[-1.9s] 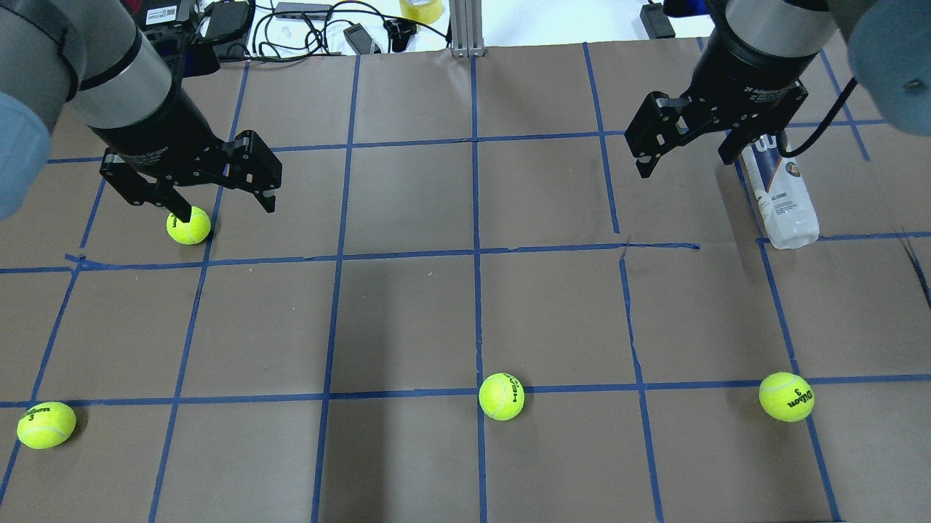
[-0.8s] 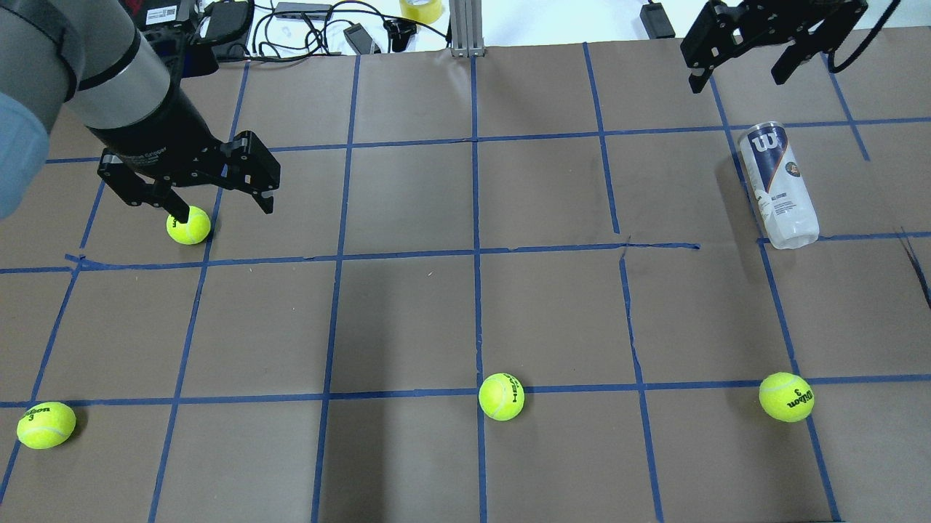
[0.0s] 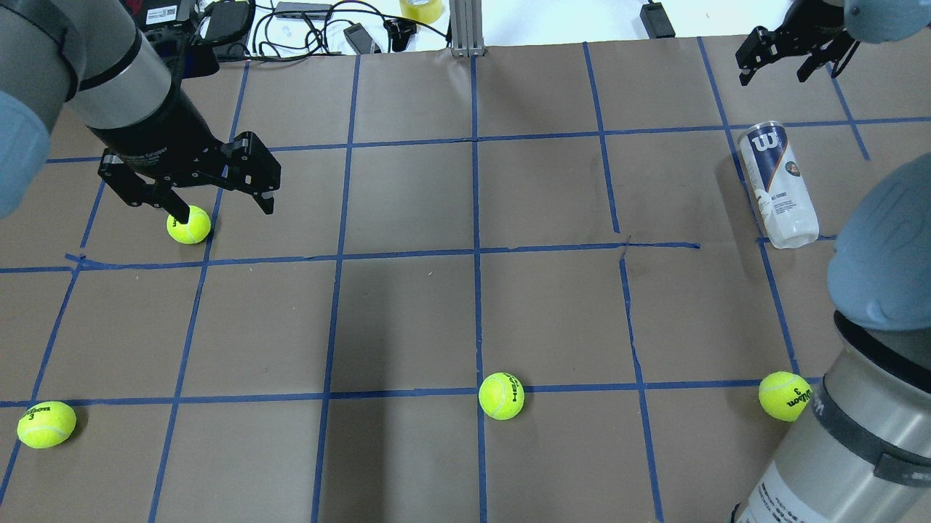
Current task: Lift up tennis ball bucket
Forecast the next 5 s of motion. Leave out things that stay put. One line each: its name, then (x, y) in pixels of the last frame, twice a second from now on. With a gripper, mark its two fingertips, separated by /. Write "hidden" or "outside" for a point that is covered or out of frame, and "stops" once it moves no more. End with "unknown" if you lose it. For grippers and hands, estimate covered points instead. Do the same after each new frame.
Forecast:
white and blue tennis ball can: (778, 185) (778, 185) (778, 185) (778, 183) (775, 172) (719, 155) (631, 170) (542, 185) (476, 199) (461, 210) (454, 215)
robot's left gripper: (190, 218)/(267, 209) (188, 217)/(265, 208) (187, 217)/(264, 207) (184, 219)/(262, 208) (183, 218)/(261, 207) (183, 218)/(261, 207) (159, 214)/(237, 202) (96, 205)/(172, 200) (63, 206)/(136, 202) stops
robot's right gripper: (747, 81)/(801, 78) (744, 117)/(792, 115) (738, 142)/(784, 141) (741, 143)/(781, 141) (746, 129)/(785, 127) (665, 114)/(705, 104) (561, 138)/(598, 119) (477, 173)/(498, 140) (409, 217)/(412, 179) (402, 229)/(400, 191) (408, 240)/(405, 193)

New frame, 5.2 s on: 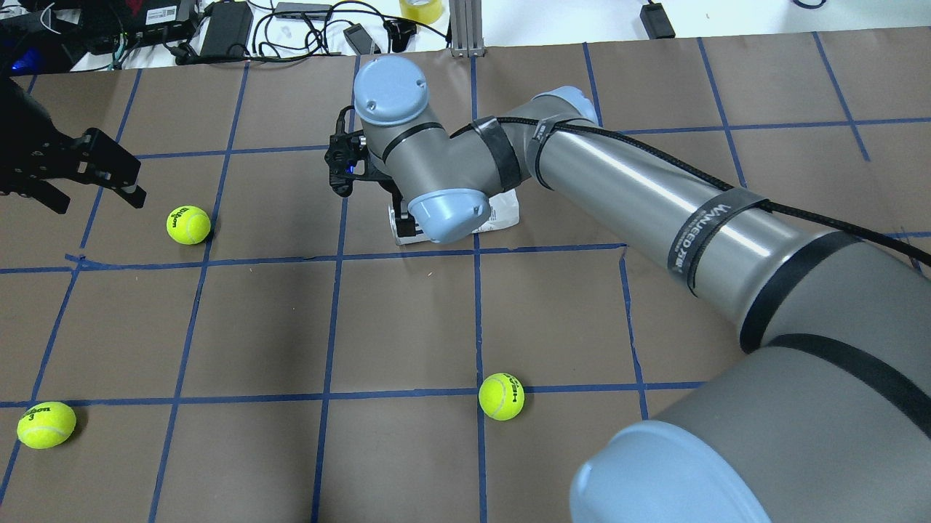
white and blue tennis ball can: (454, 216) (454, 216) (454, 216) (454, 216) (454, 216) (454, 216) (454, 216) (454, 216) (455, 212) (419, 178) (373, 152)
robot's left gripper: (68, 207)/(140, 201) (114, 203)/(180, 188) (201, 181)/(257, 160) (286, 180)/(329, 155) (331, 199)/(371, 177) (361, 219)/(399, 198) (382, 229)/(418, 207) (403, 229)/(436, 209) (420, 220)/(432, 212) (412, 167)/(417, 162) (378, 126)/(380, 126)
robot's right gripper: (411, 226)/(410, 177) (485, 177)/(496, 124) (575, 162)/(599, 105) (589, 167)/(628, 117) (622, 140)/(688, 109) (632, 136)/(715, 131) (645, 139)/(731, 144) (649, 112)/(733, 118) stops

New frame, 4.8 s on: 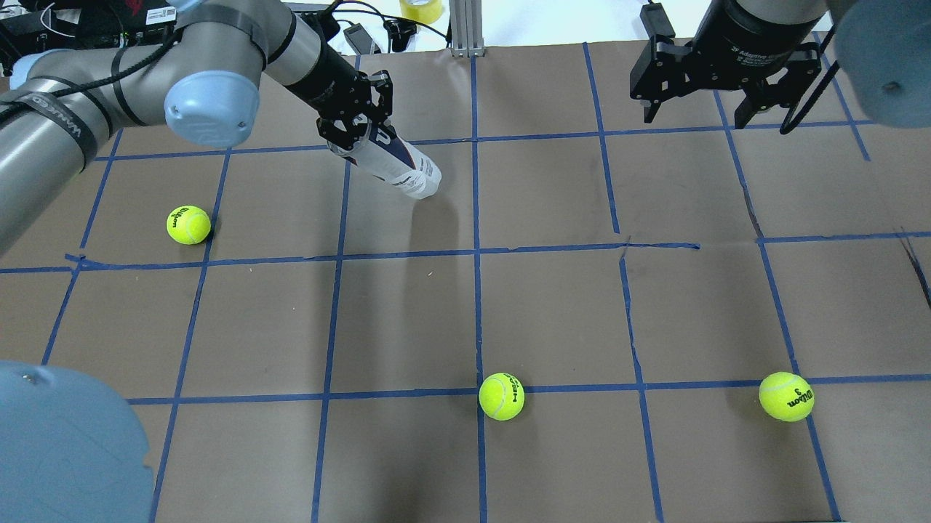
white and blue tennis ball can: (386, 157) (358, 149) (359, 163) (372, 173) stops
robot's left gripper: (391, 137)/(393, 136) (364, 132)/(365, 131) (371, 154)/(373, 154) (384, 166)/(386, 166) (387, 164)/(389, 165) (383, 163)/(394, 165) (367, 143)/(415, 150) (345, 115)/(406, 124) (256, 106)/(323, 109) (190, 143)/(260, 140) (167, 157)/(240, 153)

